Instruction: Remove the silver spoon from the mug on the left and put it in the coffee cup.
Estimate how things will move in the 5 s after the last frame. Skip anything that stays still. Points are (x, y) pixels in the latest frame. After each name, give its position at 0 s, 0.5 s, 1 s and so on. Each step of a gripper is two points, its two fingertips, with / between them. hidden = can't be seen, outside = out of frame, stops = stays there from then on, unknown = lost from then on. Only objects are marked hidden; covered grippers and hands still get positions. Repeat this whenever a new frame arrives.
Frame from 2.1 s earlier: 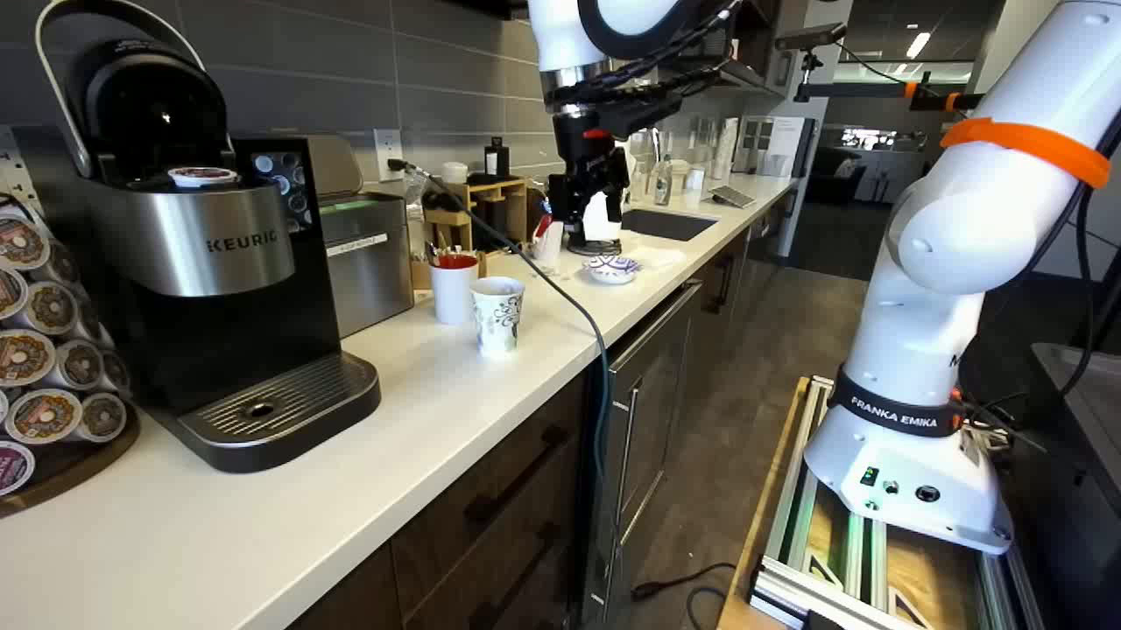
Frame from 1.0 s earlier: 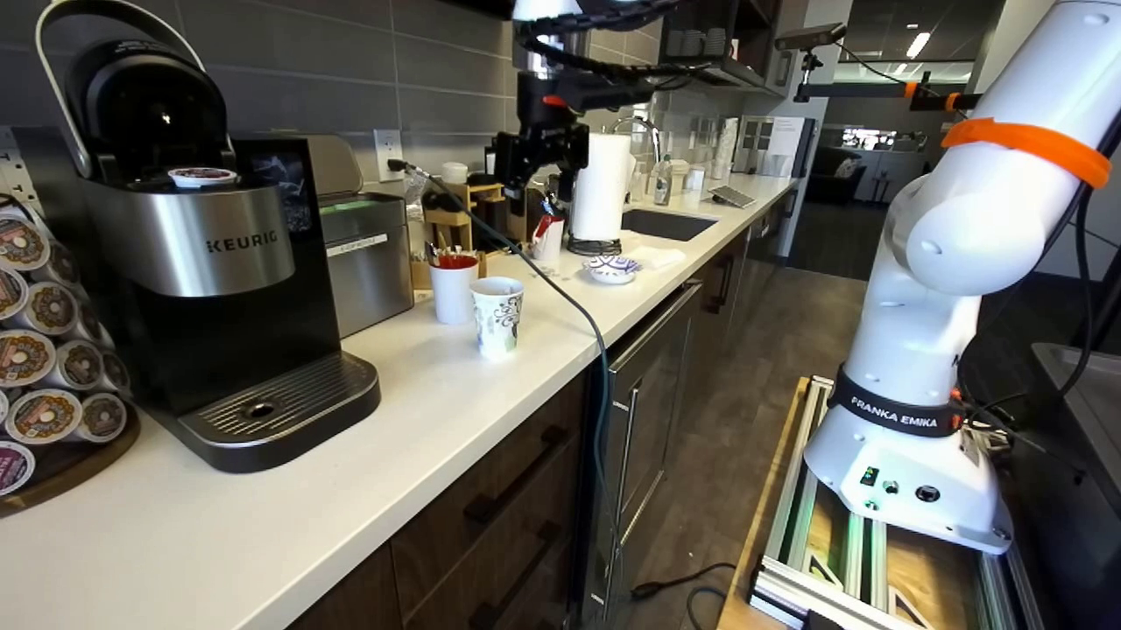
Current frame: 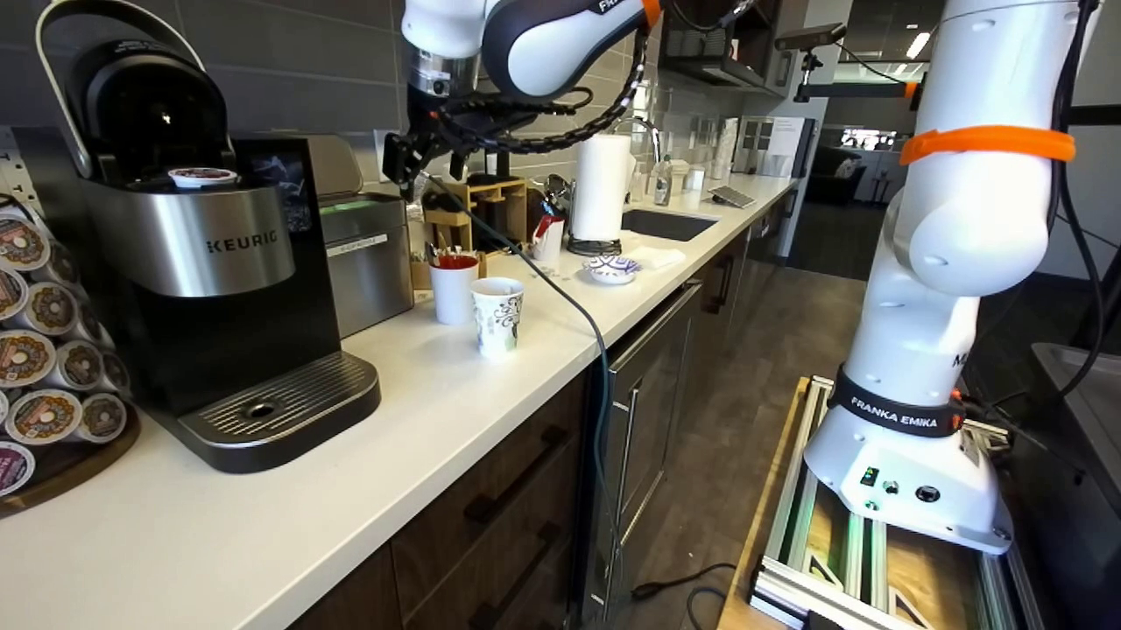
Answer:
gripper: (452, 175)/(408, 195) (447, 178)/(402, 199) (449, 190)/(407, 214) (439, 213)/(398, 240) (421, 226)/(386, 245) (441, 232)/(412, 248) (462, 221)/(429, 233) (451, 227)/(407, 236) (443, 223)/(399, 234) (434, 231)/(394, 246) (434, 233)/(394, 249)

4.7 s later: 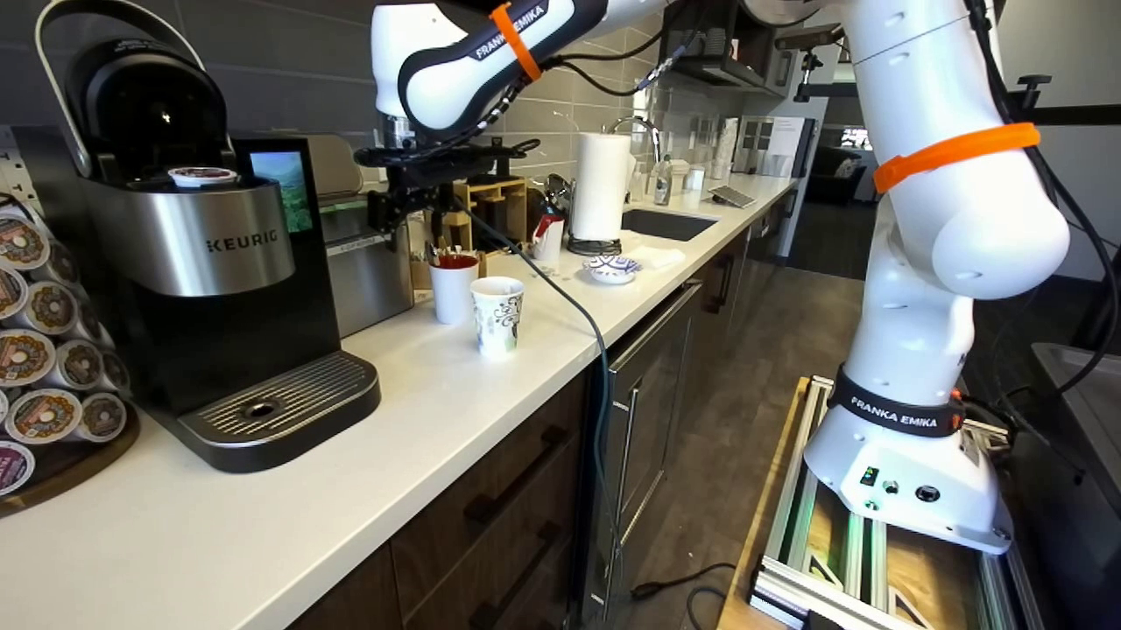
silver spoon: (447, 280) (447, 280) (447, 280) (457, 268) (463, 254) (463, 239) (464, 218) (477, 189) (495, 188) (494, 220) (483, 247)
gripper: (434, 233)/(394, 249) (437, 235)/(398, 250) (435, 248)/(415, 257) (441, 243)/(438, 244) (444, 238)/(442, 238) (448, 214)/(447, 214) (449, 177)/(448, 177) (468, 138)/(467, 137) (499, 138)/(498, 136) (494, 162)/(493, 161) (476, 202)/(475, 201)

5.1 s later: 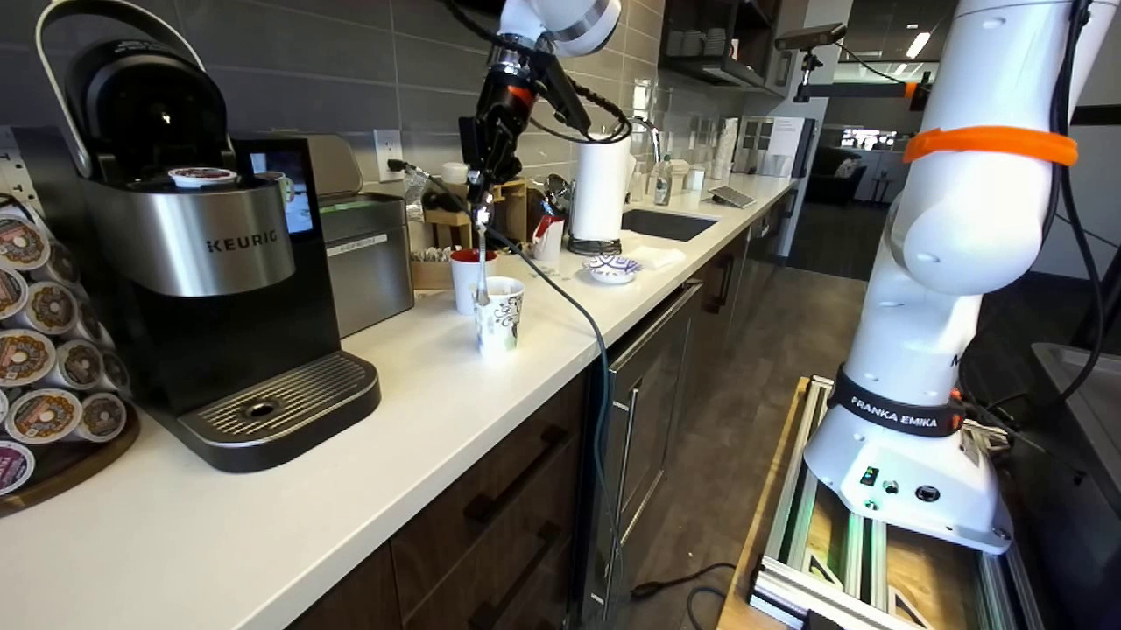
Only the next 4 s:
silver spoon: (482, 252) (482, 247) (483, 234) (482, 234) (489, 248) (483, 272) (484, 288) (486, 296) (487, 297)
gripper: (477, 205)/(476, 204) (479, 198)/(478, 197) (481, 184)/(480, 182) (481, 186)/(480, 185) (483, 205)/(481, 204) (473, 230)/(472, 229) (471, 261)/(470, 261) (483, 268)/(467, 269) (494, 259)/(457, 259)

